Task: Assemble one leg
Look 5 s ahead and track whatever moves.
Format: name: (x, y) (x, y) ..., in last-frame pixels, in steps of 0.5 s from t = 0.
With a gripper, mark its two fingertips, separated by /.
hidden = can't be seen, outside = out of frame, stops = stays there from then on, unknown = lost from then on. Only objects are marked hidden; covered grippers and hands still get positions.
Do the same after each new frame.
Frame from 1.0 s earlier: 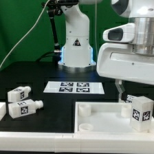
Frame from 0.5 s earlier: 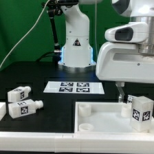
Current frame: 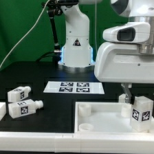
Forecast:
gripper: (133, 104)/(152, 104) (136, 103)/(150, 104) (136, 103)/(149, 106) (142, 102)/(150, 107) (134, 100)/outside (132, 102)/outside (127, 104)/outside (131, 105)/(151, 105) (134, 105)/(148, 106) (134, 104)/(148, 106) (136, 103)/(147, 107)

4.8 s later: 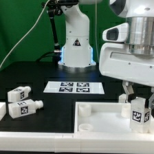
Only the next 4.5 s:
gripper: (135, 103)/(147, 107) (136, 103)/(147, 107) (135, 99)/outside (131, 102)/outside (132, 105)/outside (140, 105)/(152, 105) (139, 105)/(152, 106) (134, 104)/(148, 107) (130, 102)/(143, 106) (122, 95)/(152, 103)

